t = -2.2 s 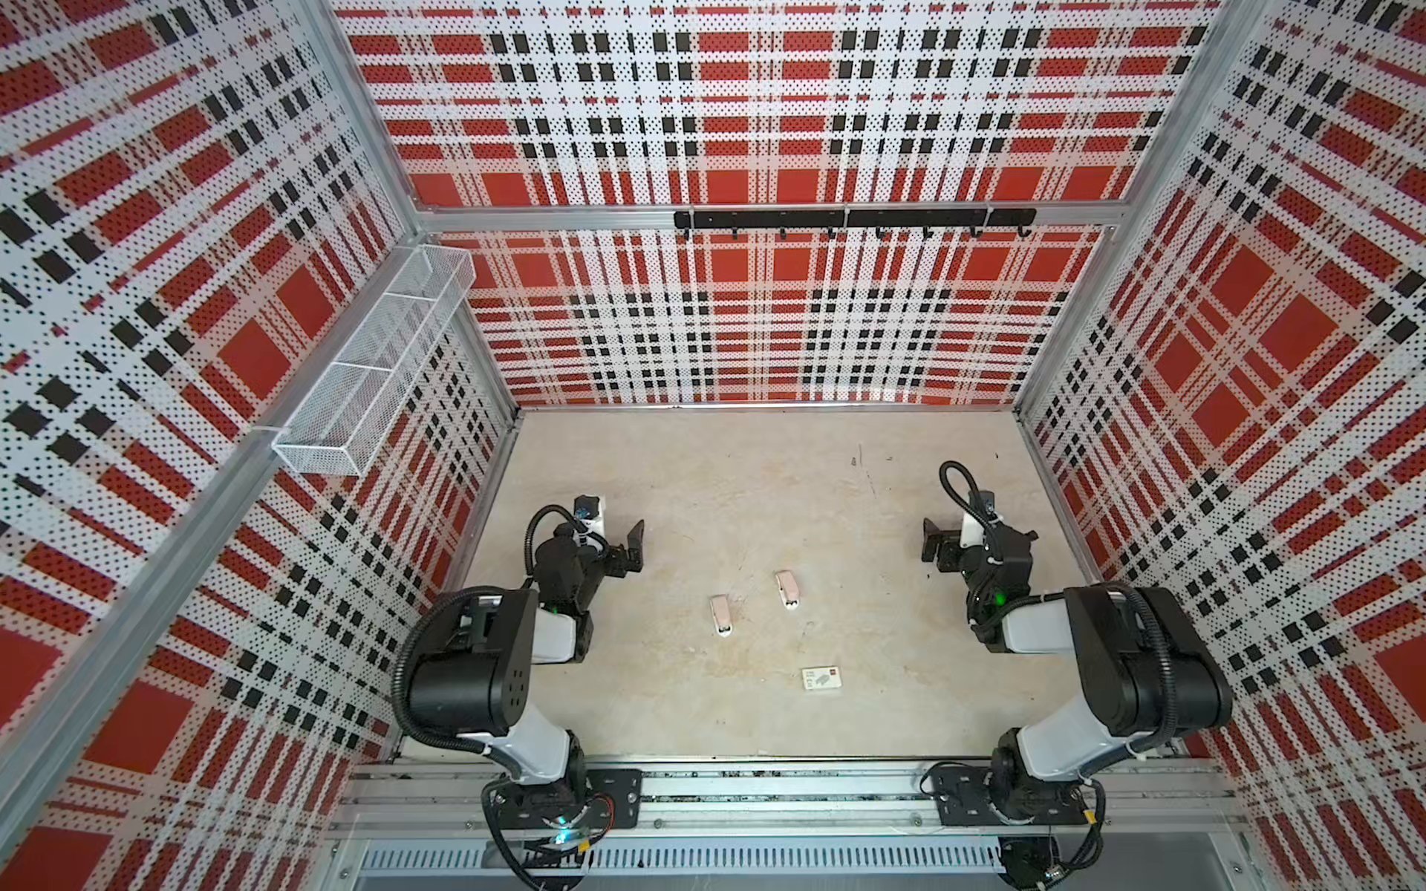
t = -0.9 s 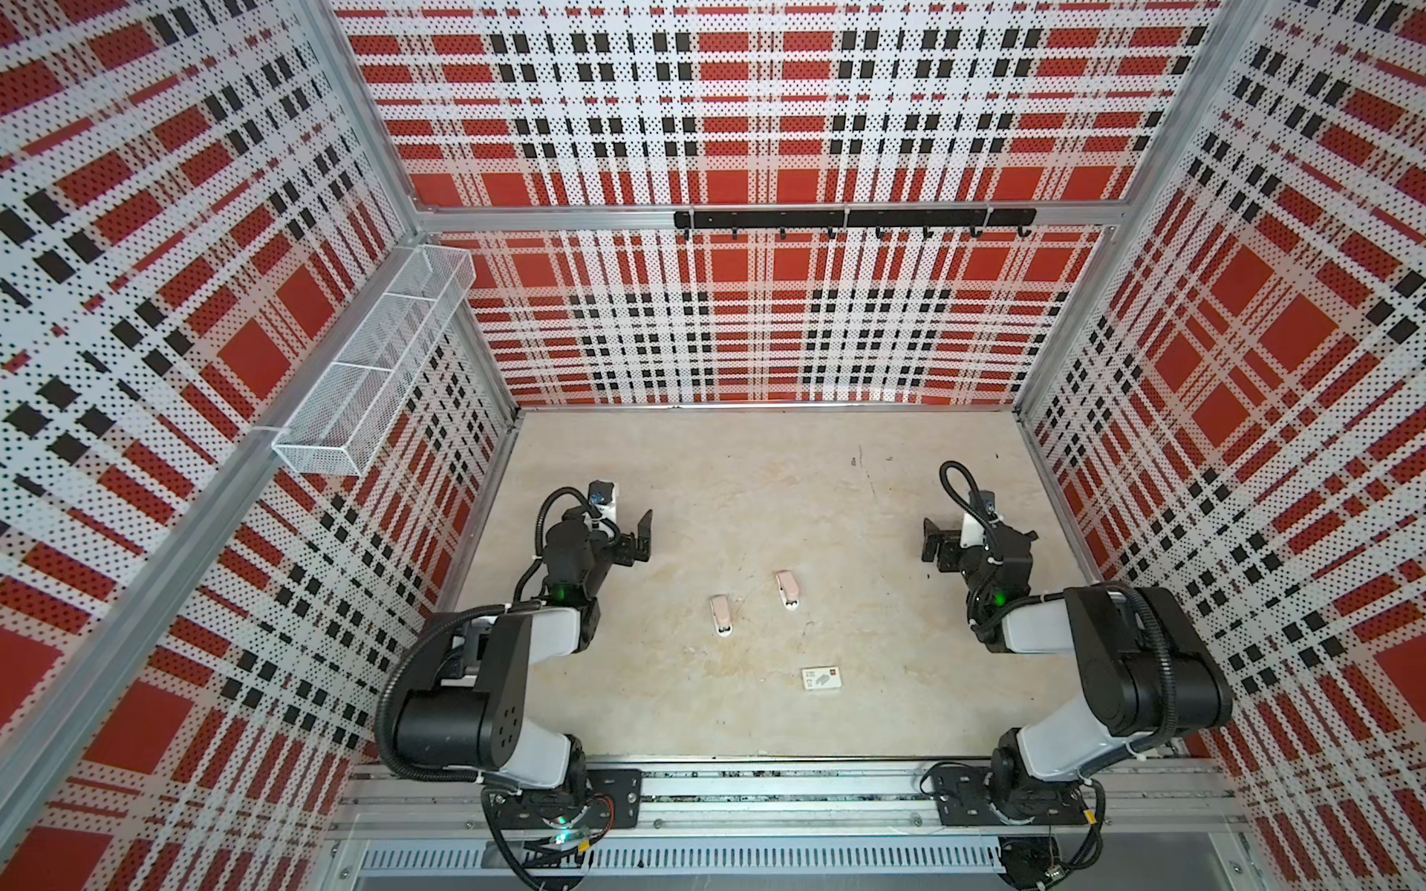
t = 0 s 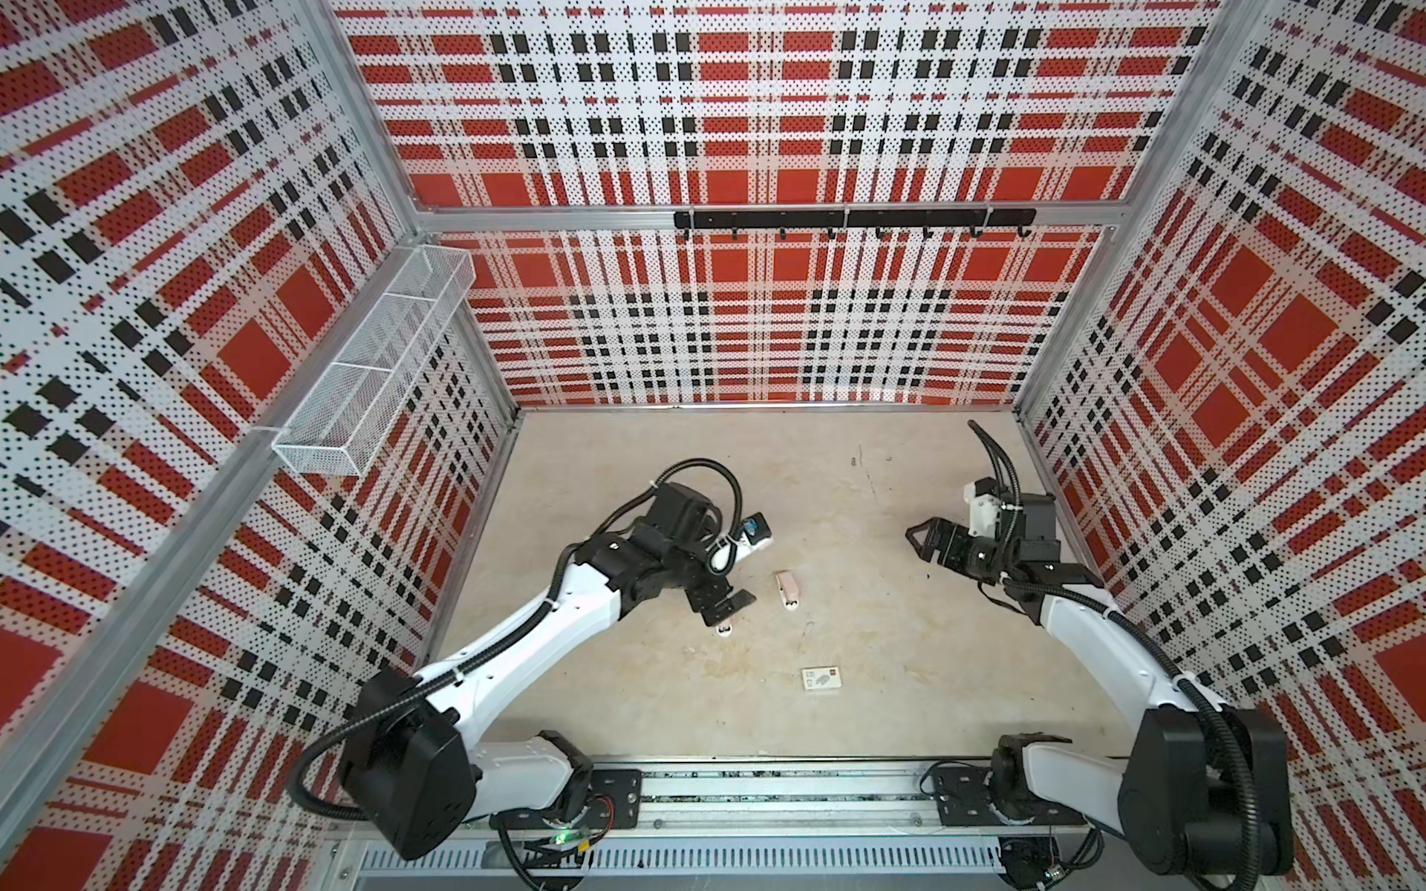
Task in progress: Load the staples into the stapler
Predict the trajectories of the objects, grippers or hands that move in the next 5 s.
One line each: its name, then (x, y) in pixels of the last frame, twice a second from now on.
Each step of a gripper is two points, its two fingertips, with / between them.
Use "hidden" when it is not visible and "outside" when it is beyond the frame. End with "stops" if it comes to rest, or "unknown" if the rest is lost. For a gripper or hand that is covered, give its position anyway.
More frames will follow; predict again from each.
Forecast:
robot's left gripper: (727, 544)/(750, 598) (789, 618)/(797, 678) (799, 639)/(806, 689) (806, 655)/(811, 698) (808, 660)/(813, 695) (811, 664)/(814, 691) (812, 668)/(815, 695) (814, 672)/(816, 696) stops
robot's right gripper: (907, 532)/(945, 546) (892, 601)/(910, 616) (866, 638)/(880, 653) (852, 654)/(864, 665) (850, 660)/(862, 672) (842, 667)/(853, 678) (837, 670)/(848, 680) stops

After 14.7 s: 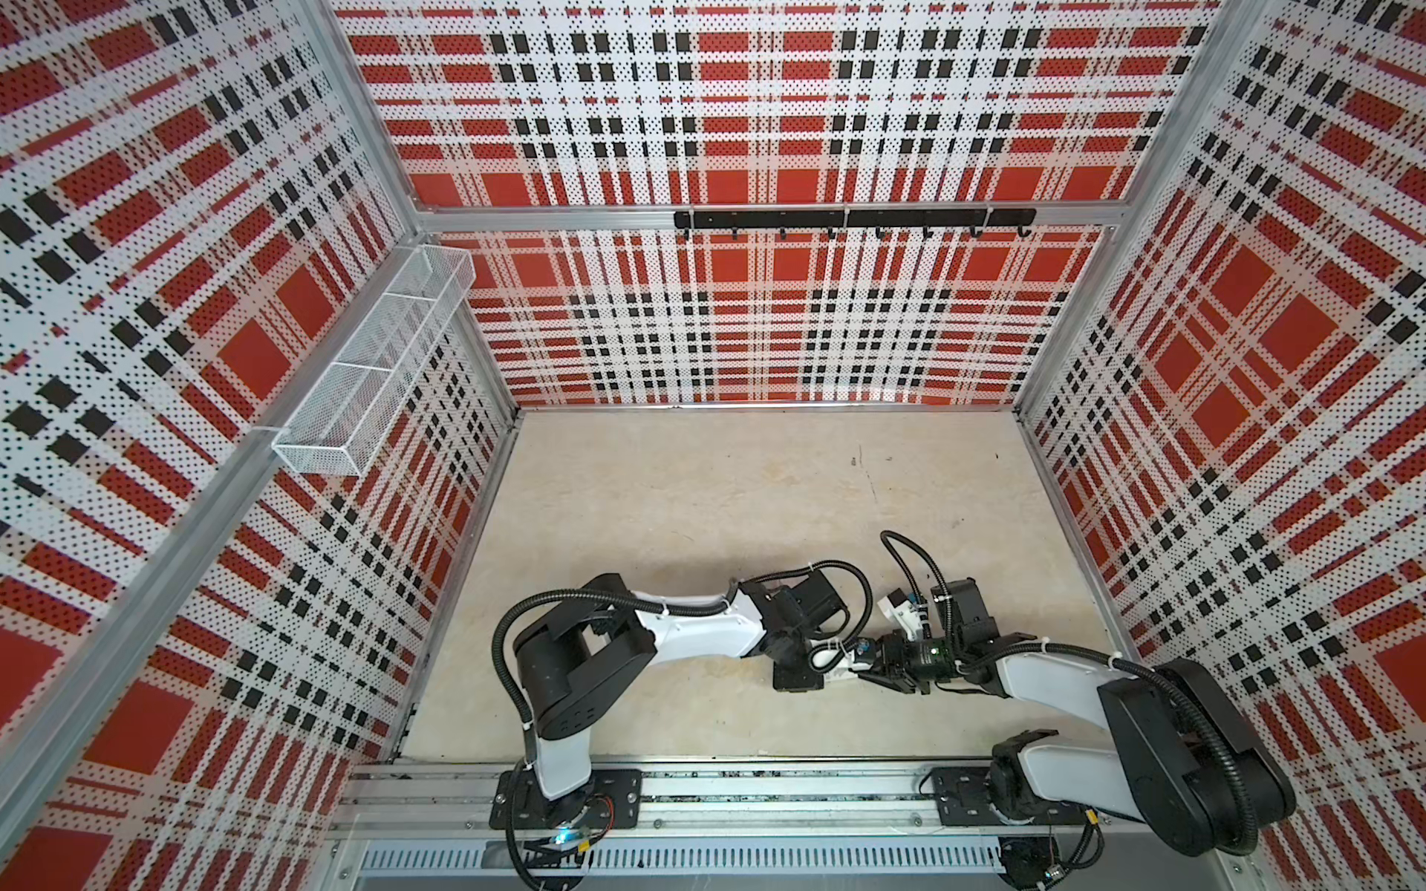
robot's right gripper: (851, 668)/(858, 674) (851, 670)/(856, 675) (851, 671)/(855, 675) (851, 672)/(853, 673) (852, 672)/(852, 672) (854, 672)/(854, 672) (859, 671)/(859, 671) (864, 674)/(864, 674) (868, 675)/(869, 676) (872, 672)/(876, 675) (869, 647)/(877, 651)

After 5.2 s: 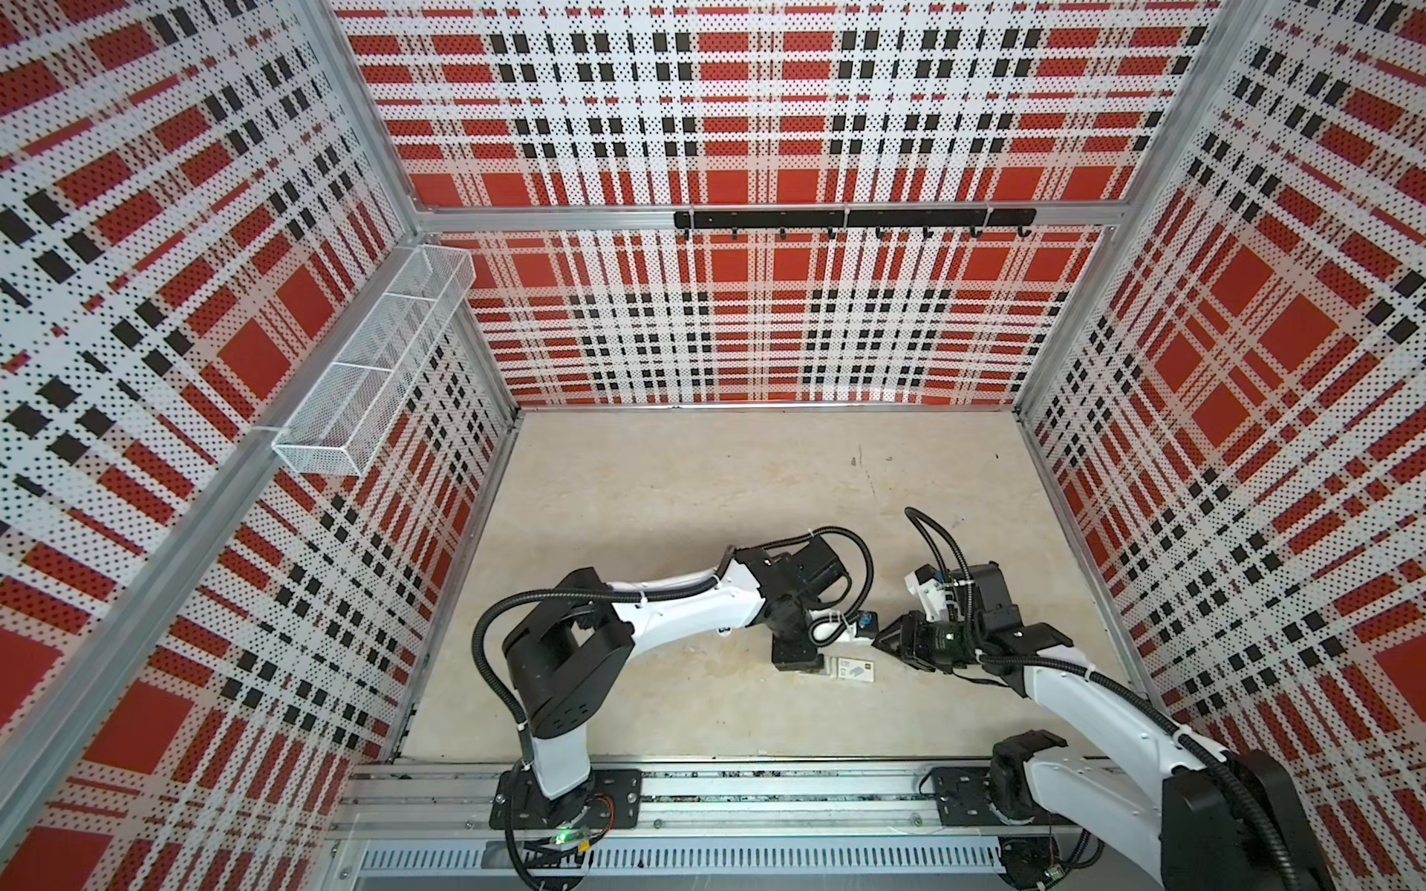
pink stapler: hidden (787, 588) (787, 588) (787, 588) (787, 589) (787, 590) (789, 589) (795, 584) (801, 580) (811, 582) (817, 584)
robot's left gripper: (815, 638)/(814, 671) (805, 562)/(798, 601) (801, 564)/(781, 600) (801, 576)/(785, 600) (792, 590)/(782, 605) (800, 580)/(789, 600) (800, 587)/(795, 598) (801, 577)/(798, 588) (809, 569)/(808, 581) (826, 573)/(825, 585) (829, 572)/(829, 584)
robot's right gripper: (872, 642)/(881, 646) (877, 610)/(892, 616) (883, 609)/(897, 617) (888, 616)/(901, 625) (889, 615)/(902, 625) (889, 613)/(902, 622) (887, 611)/(899, 619) (883, 614)/(895, 623) (864, 590)/(874, 599) (838, 580)/(844, 587) (834, 583)/(839, 589)

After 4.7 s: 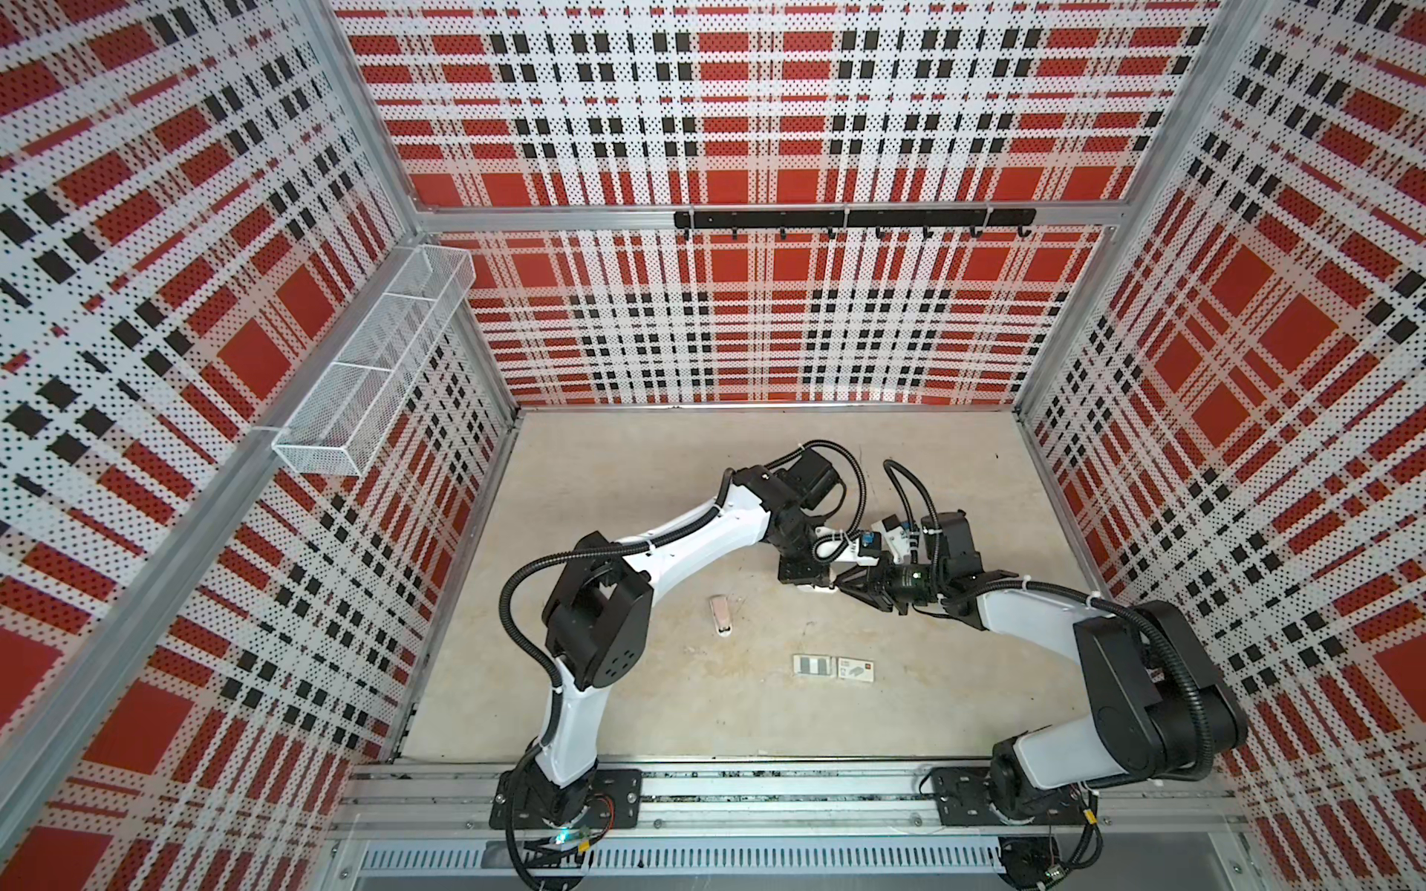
pink stapler: (816, 584) (818, 584) (820, 581) (829, 578) (824, 559) (836, 574) (844, 580) (846, 582) (844, 583) (847, 580) (855, 578)
robot's left gripper: (828, 572)/(827, 584) (830, 572)/(830, 584) (836, 565)/(836, 577) (858, 559)/(859, 571) (846, 540)/(848, 551) (855, 548)/(855, 557) (863, 549)/(862, 556) (863, 552)/(862, 558) (863, 550)/(861, 559) (843, 527)/(842, 544) (745, 488)/(755, 518)

